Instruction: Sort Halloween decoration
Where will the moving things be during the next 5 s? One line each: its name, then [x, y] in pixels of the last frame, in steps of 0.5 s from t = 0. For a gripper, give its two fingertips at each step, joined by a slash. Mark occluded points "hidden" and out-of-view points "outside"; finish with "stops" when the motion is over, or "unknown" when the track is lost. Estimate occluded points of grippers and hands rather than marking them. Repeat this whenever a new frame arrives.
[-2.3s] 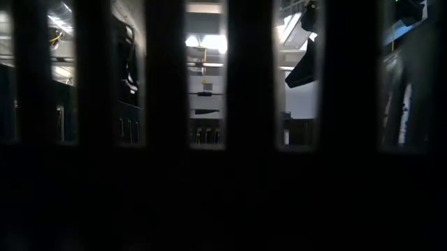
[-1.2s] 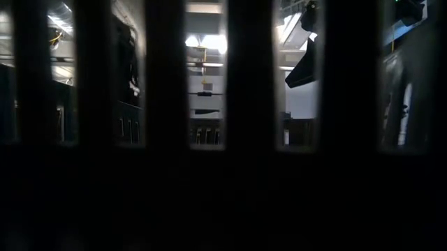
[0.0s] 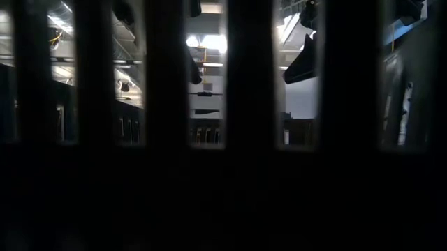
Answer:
left gripper: [197, 84]/[200, 11] [171, 96]/[179, 48] [146, 109]/[158, 85] [120, 122]/[137, 122] [101, 113]/[117, 113] [81, 103]/[97, 103] [61, 94]/[77, 94] [88, 94]/[102, 92] [118, 107]/[132, 105] [131, 116]/[146, 116] [139, 116]/[154, 116]

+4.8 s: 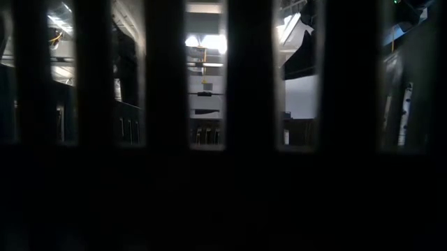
black slotted crate: [221, 143] [221, 143] [221, 142] [221, 142] [221, 142] [214, 142] stops
left gripper: [133, 117]/[148, 117] [148, 115]/[163, 115] [177, 108]/[190, 105] [182, 128]/[196, 127] [182, 138]/[196, 138] [182, 135]/[196, 135] [178, 122]/[192, 120] [167, 110]/[181, 108] [155, 98]/[170, 95] [142, 88]/[156, 84] [128, 82]/[137, 77]
right gripper: [279, 79]/[334, 77] [279, 79]/[334, 77] [279, 80]/[334, 78] [278, 86]/[332, 82] [278, 88]/[332, 84] [275, 88]/[330, 84] [272, 91]/[321, 88] [265, 101]/[299, 97] [258, 110]/[277, 106] [253, 113]/[263, 109] [251, 108]/[262, 104]

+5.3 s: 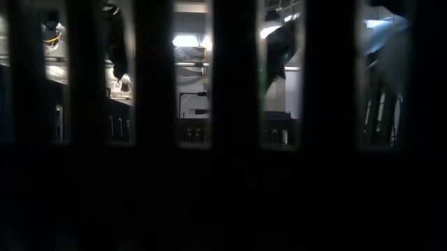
left gripper: [119, 79]/[125, 73] [119, 79]/[125, 73] [119, 79]/[125, 73] [119, 79]/[126, 73] [117, 83]/[126, 81] [114, 93]/[126, 95] [115, 113]/[129, 113] [116, 121]/[130, 121] [119, 122]/[132, 122] stops
right gripper: [250, 105]/[261, 101] [246, 70]/[266, 60] [244, 45]/[267, 35] [246, 51]/[266, 43] [256, 66]/[273, 61] [268, 74]/[281, 72] [267, 68]/[282, 67] stops

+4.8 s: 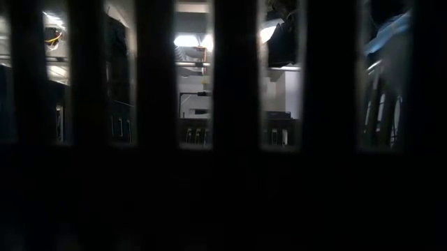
black slotted crate: [210, 143] [210, 143] [210, 143] [210, 143] [210, 143] [210, 143] [210, 143] [210, 143] [215, 143] [223, 143] [223, 143]
left gripper: [122, 122]/[133, 122] [122, 122]/[133, 122] [122, 122]/[133, 122] [121, 122]/[132, 122] [119, 122]/[130, 122] [119, 124]/[130, 124] [120, 126]/[131, 126] [120, 127]/[131, 127] [121, 129]/[132, 129] [122, 132]/[133, 132] [123, 134]/[134, 134]
right gripper: [267, 68]/[282, 66] [267, 68]/[282, 66] [267, 68]/[282, 66] [267, 68]/[282, 66] [267, 68]/[282, 66] [267, 68]/[282, 66] [267, 68]/[282, 66] [267, 68]/[282, 66] [272, 67]/[287, 65] [279, 67]/[293, 63] [279, 67]/[293, 63]

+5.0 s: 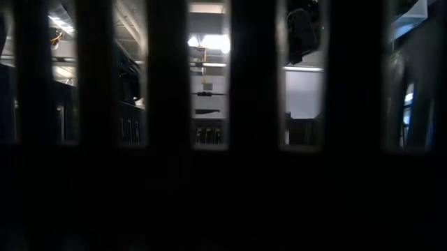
black slotted crate: [223, 143] [221, 143] [221, 143] [228, 143] [233, 143] stops
left gripper: [123, 134]/[134, 134] [124, 134]/[135, 134] [125, 134]/[136, 134] [119, 129]/[131, 129] [99, 117]/[115, 117] [78, 103]/[96, 103] [81, 102]/[100, 102] [100, 113]/[118, 113] [116, 122]/[133, 122] [117, 124]/[133, 124] [120, 127]/[136, 127]

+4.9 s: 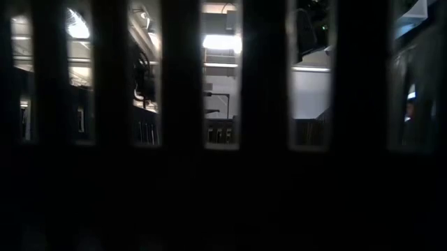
green decoration: hidden hidden hidden hidden [152, 103] hidden [211, 28] hidden hidden hidden hidden
left gripper: [119, 127]/[135, 127] [123, 129]/[140, 129] [135, 128]/[145, 128] [141, 120]/[150, 120] [158, 84]/[167, 81] [188, 46]/[199, 41] [207, 27]/[214, 19] [208, 33]/[204, 20] [196, 44]/[190, 26] [145, 73]/[166, 55] [138, 97]/[157, 85]

